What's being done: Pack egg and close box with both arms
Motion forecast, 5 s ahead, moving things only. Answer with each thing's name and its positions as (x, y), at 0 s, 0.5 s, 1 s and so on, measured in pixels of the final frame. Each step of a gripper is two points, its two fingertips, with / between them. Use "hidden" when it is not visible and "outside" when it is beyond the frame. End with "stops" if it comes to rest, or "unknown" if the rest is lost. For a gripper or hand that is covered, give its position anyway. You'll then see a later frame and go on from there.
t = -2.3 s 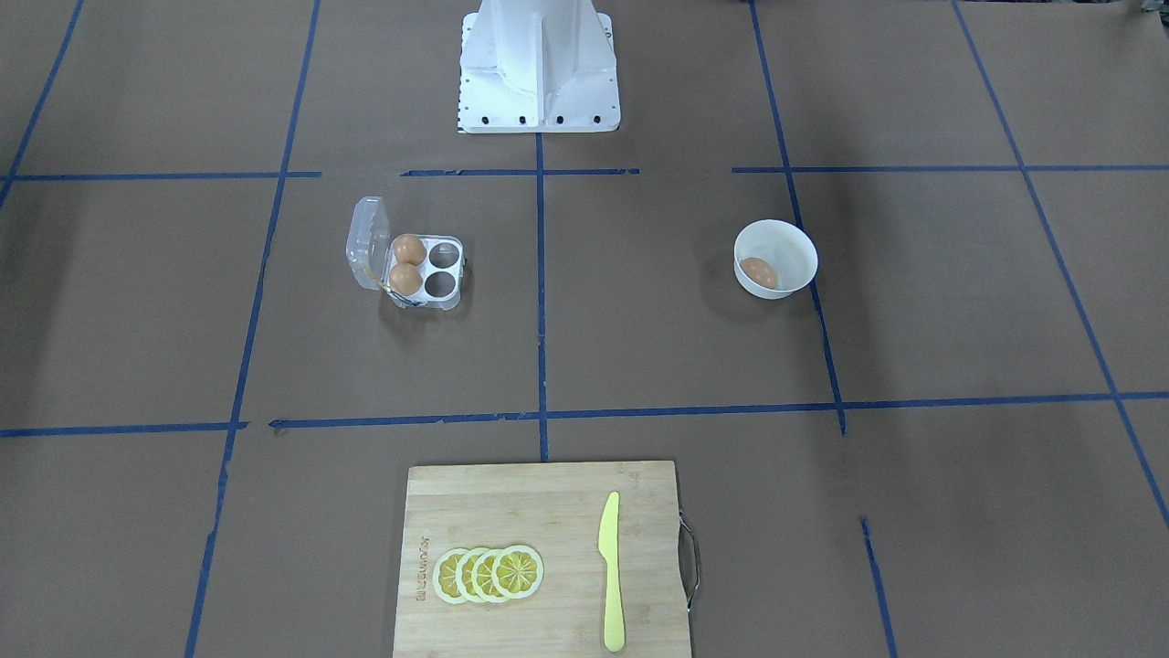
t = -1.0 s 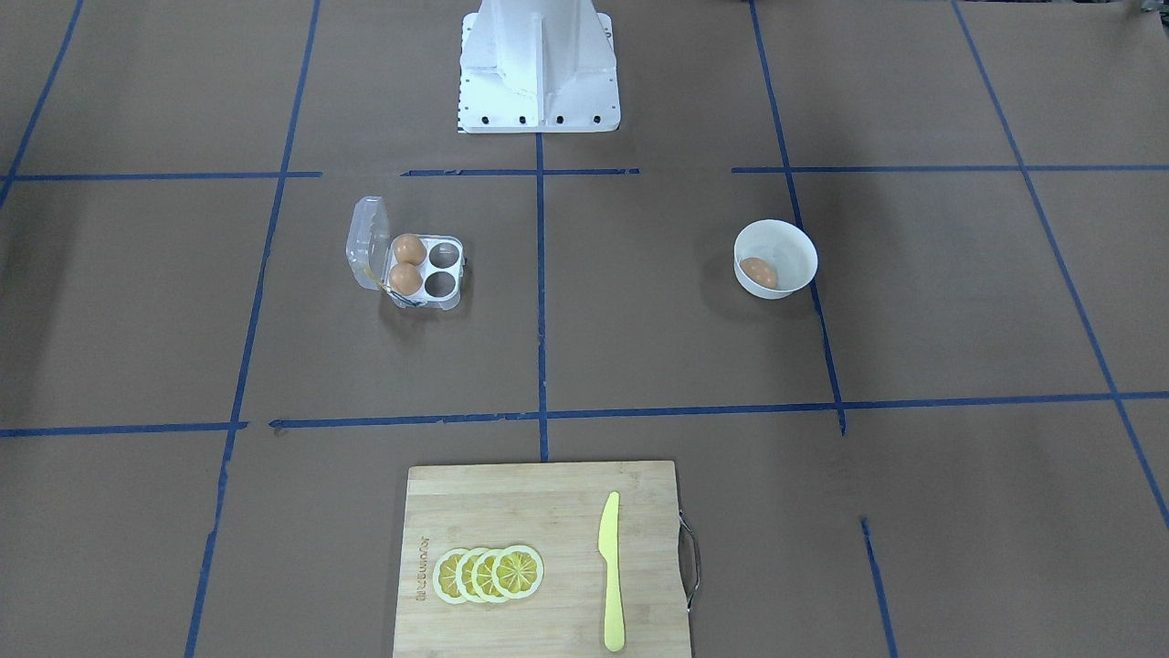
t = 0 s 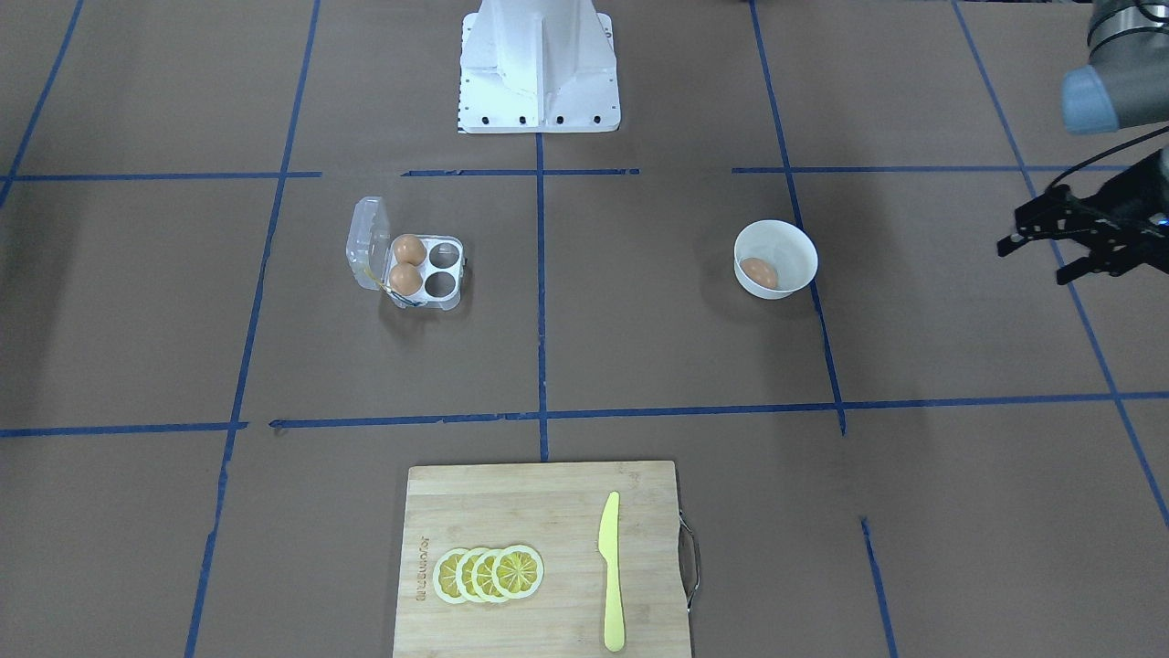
robot's left gripper: (1055, 279)/(1000, 252) (868, 240)/(822, 231) (786, 234)/(745, 240) (781, 250)/(746, 259) (777, 254)/(746, 263) (778, 258)/(748, 266) (776, 261)/(750, 270) (774, 260)/(747, 269) (770, 258)/(745, 266) (774, 262)/(749, 271) (781, 265)/(751, 275)

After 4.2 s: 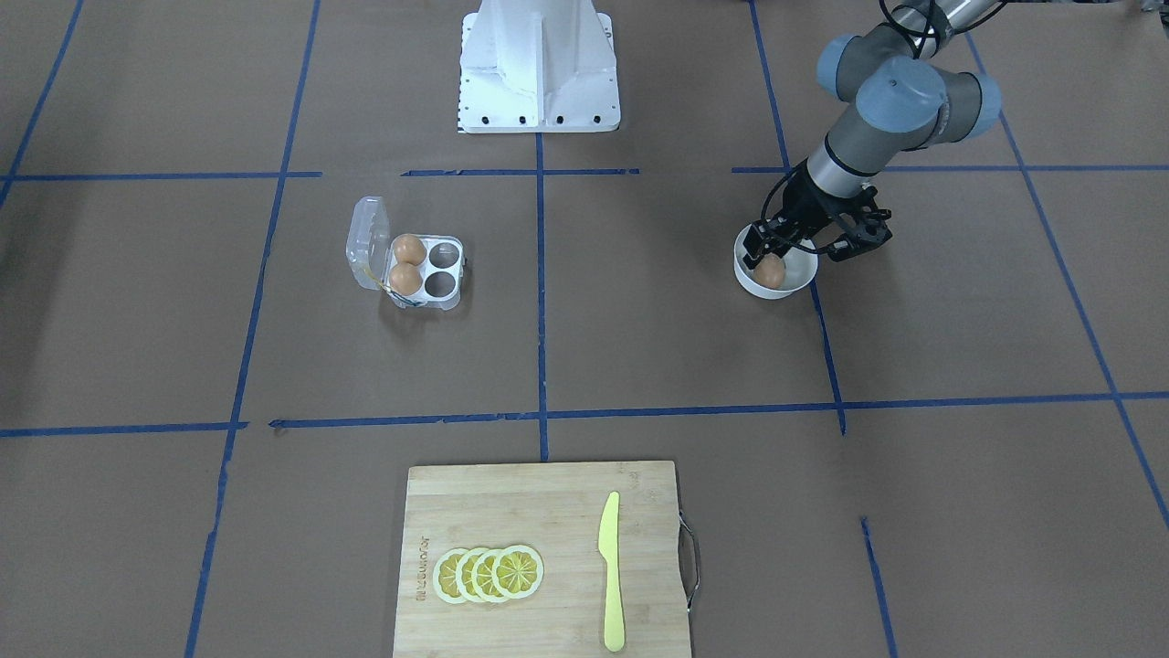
brown egg: (771, 272) (773, 273) (775, 274) (778, 275) (769, 275) (708, 271) (647, 267) (548, 268) (499, 267) (449, 265) (436, 271)
robot's left gripper: (771, 258)/(746, 267) (776, 264)/(750, 273) (784, 266)/(754, 277) (783, 270)/(757, 279) (780, 268)/(758, 275) (768, 244)/(743, 250) (659, 265)/(631, 270) (515, 269)/(484, 270) (451, 258)/(418, 256) (445, 257)/(413, 255) (460, 257)/(402, 253)

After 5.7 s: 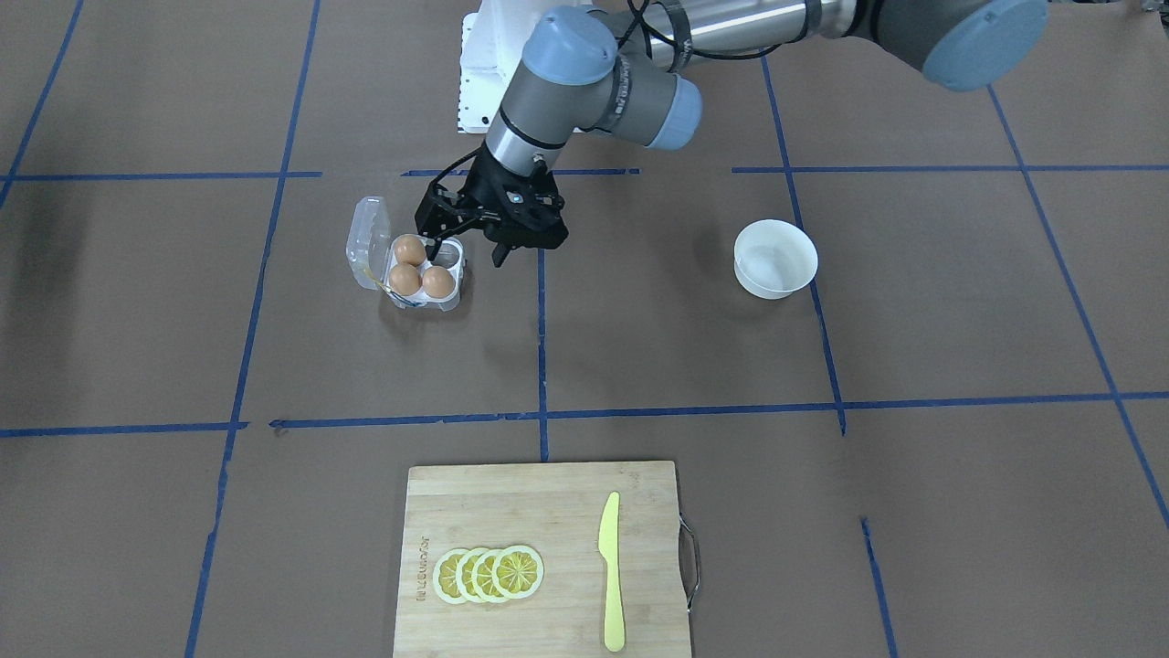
robot's left gripper: (502, 268)/(440, 260) (650, 289)/(589, 274) (782, 322)/(720, 304) (812, 337)/(749, 319) (865, 331)/(801, 311) (1020, 334)/(949, 307) outside/(1137, 291) outside outside outside outside
robot's right gripper: outside (82, 302)/(8, 312) (302, 283)/(240, 286) (466, 252)/(402, 249) (400, 263)/(332, 258) (147, 290)/(67, 288) outside outside outside outside outside

